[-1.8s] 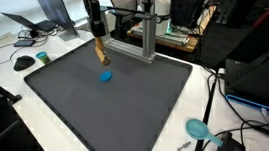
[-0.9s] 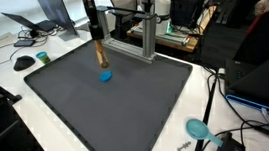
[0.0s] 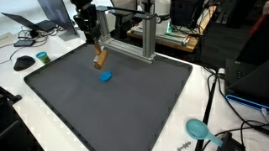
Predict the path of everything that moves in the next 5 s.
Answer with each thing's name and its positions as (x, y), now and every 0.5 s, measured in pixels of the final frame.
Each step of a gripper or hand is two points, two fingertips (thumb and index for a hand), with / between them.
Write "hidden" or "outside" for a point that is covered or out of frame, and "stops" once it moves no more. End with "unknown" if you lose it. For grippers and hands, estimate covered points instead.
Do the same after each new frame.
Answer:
wooden roller: (98, 54) (102, 57) (100, 62) (103, 64) (103, 66) (102, 67) (102, 68) (103, 68) stops
gripper: (95, 33)/(91, 38) (99, 38)/(93, 43) (99, 44)/(93, 48) (101, 47)/(95, 52) (101, 49)/(95, 54) (100, 51)/(94, 56) (100, 52)/(95, 57) stops

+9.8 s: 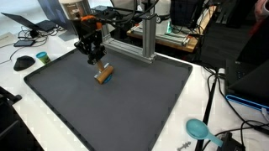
operator hand: (264, 8)/(258, 18) (263, 9)/(257, 19) (262, 9)/(256, 20) (261, 9)/(254, 21) (260, 9)/(253, 21) (259, 8)/(251, 21) (258, 8)/(249, 21) (256, 8)/(246, 21) (254, 8)/(244, 22) (253, 8)/(242, 22) (252, 8)/(241, 22)

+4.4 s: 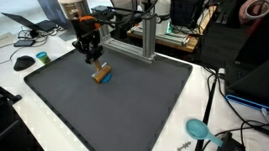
wooden roller: (100, 68) (99, 68) (99, 68) (98, 68) (97, 67) (94, 66) (88, 64) (85, 63) (90, 58) (103, 48) (115, 39)
gripper: (97, 53)/(91, 58) (96, 53)/(90, 58) (96, 53)/(90, 58) (95, 53)/(89, 58) (94, 53)/(88, 57) (93, 52)/(87, 57) (84, 50)/(78, 54) (83, 49)/(78, 53) (86, 41)/(83, 44) (100, 25)/(101, 28) (109, 16)/(113, 19)

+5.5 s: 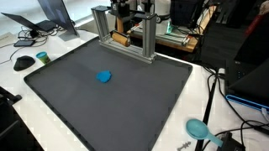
wooden roller: (121, 33) (127, 27) (132, 26) (133, 27) (133, 28) stops
gripper: (116, 11)/(121, 12) (122, 5)/(129, 6) (127, 5)/(134, 7) (129, 9)/(136, 10) (129, 10)/(136, 11) (129, 10)/(136, 11) (130, 9)/(137, 11) (129, 8)/(140, 10) (127, 5)/(140, 7) outside/(132, 0) outside/(119, 2)

